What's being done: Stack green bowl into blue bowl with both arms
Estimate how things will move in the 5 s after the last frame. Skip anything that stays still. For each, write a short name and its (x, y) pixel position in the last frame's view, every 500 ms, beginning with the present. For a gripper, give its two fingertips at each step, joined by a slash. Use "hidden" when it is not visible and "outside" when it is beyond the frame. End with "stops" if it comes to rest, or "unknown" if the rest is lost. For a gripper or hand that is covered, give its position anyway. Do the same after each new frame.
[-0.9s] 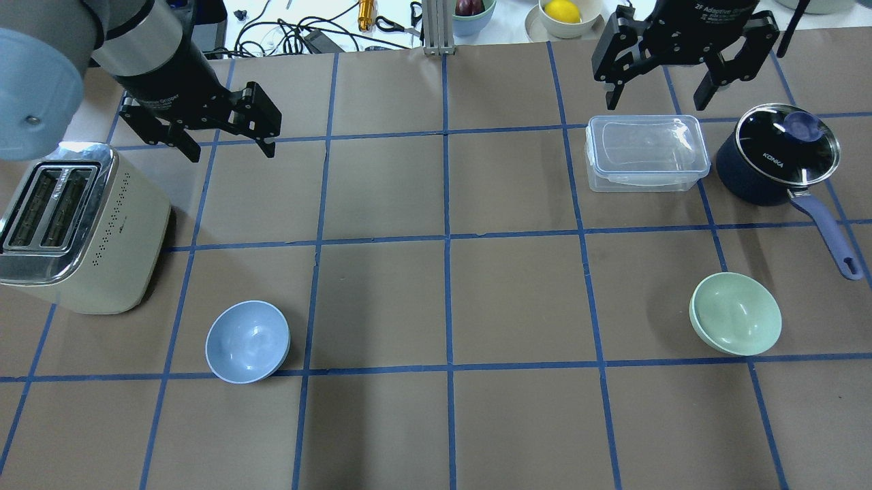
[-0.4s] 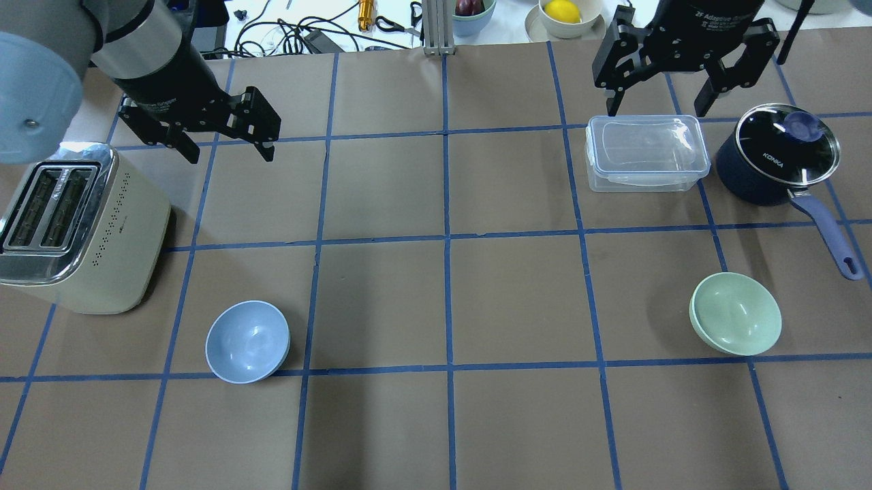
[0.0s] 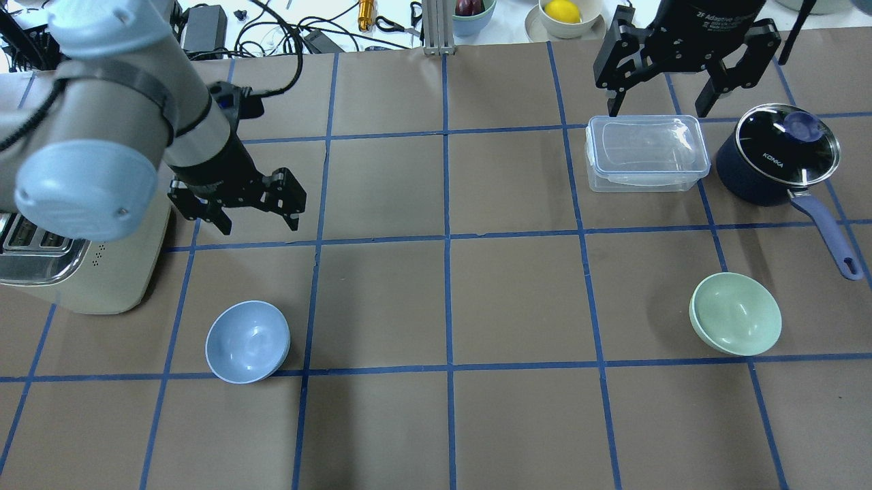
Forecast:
blue bowl: (248, 342) (248, 342) (248, 342) (250, 339) (271, 309) (319, 275) (405, 239) (433, 229) (440, 226) stops
green bowl: (736, 314) (736, 314) (736, 314) (736, 314) (736, 314) (736, 314) (736, 314) (736, 314) (734, 314) (732, 304) (668, 260)
robot's left gripper: (231, 226)/(293, 222) (266, 294)/(318, 290) (267, 329)/(318, 326) (278, 338)/(314, 336) (294, 316)/(297, 316) (359, 264)/(362, 264) (446, 225)/(449, 224) (465, 218)/(468, 218) (465, 211)/(474, 208) (415, 169)/(458, 156) (267, 149)/(328, 138)
robot's right gripper: (614, 111)/(695, 112) (615, 112)/(696, 113) (616, 114)/(697, 115) (616, 118)/(697, 118) (624, 119)/(703, 117) (674, 168)/(747, 163) (694, 228)/(754, 224) (746, 287)/(803, 287) (746, 319)/(779, 320) (767, 313)/(770, 313) (714, 257)/(717, 257)

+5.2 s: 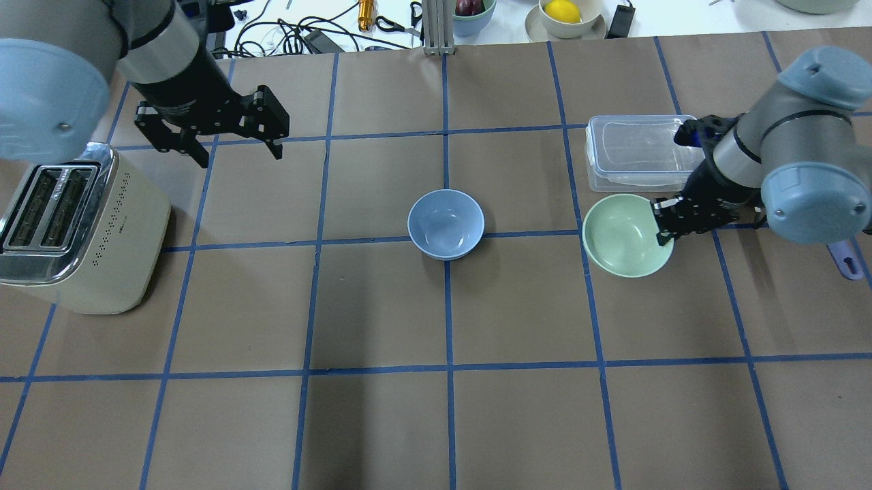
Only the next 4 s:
green bowl: (628, 235) (513, 215) (465, 221) (448, 218) stops
robot's left gripper: (212, 161)/(279, 153) (181, 157)/(252, 149) (187, 148)/(258, 141) (190, 148)/(261, 141) stops
robot's right gripper: (662, 241)/(665, 241) (542, 225)/(545, 226) (490, 229)/(493, 229) (483, 228)/(486, 228) (472, 210)/(500, 216) (497, 168)/(556, 173) (525, 149)/(597, 151) (550, 157)/(622, 157) (574, 163)/(648, 164)

